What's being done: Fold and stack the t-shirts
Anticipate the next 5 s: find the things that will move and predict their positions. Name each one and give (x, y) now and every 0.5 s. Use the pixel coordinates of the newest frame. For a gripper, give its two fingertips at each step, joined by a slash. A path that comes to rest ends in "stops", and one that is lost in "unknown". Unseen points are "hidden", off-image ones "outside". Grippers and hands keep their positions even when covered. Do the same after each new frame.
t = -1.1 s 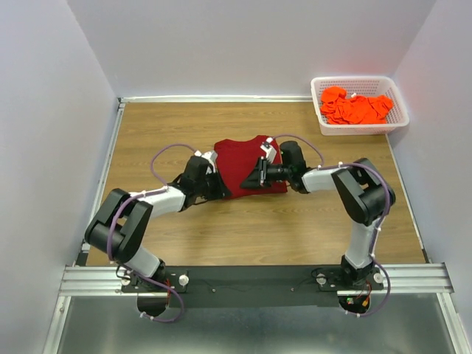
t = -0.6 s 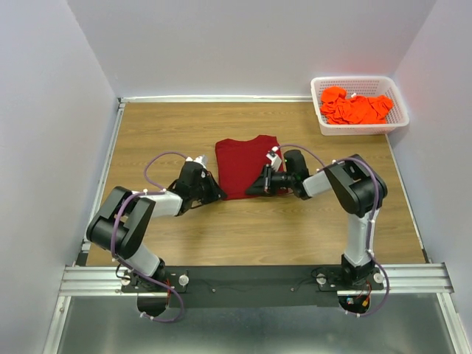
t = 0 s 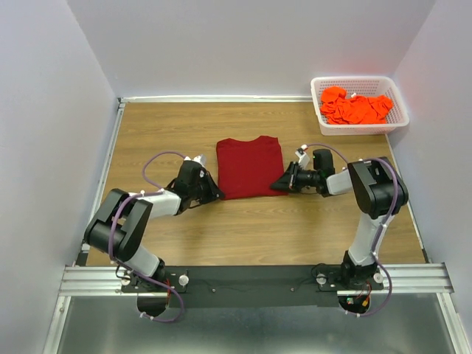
dark red folded t-shirt: (251, 167) (251, 167) (250, 167) (259, 169) (311, 175) (361, 173) (373, 165) (379, 165) stops
robot's left gripper: (223, 196)/(224, 195) (201, 172)/(217, 167) (163, 163)/(186, 157) (158, 164)/(181, 157) (150, 164)/(174, 156) (147, 167)/(172, 157) (148, 168)/(172, 159) (147, 168)/(172, 159) (146, 167)/(170, 157) (127, 164)/(152, 150) (121, 178)/(144, 162)
robot's right gripper: (271, 187)/(272, 188) (279, 152)/(291, 155) (272, 171)/(290, 174) (273, 170)/(275, 170) (341, 182)/(341, 182) (389, 177)/(389, 177) (400, 165)/(400, 165) (398, 160)/(415, 159) (388, 128)/(415, 143) (418, 149)/(452, 167) (396, 165)/(429, 178)

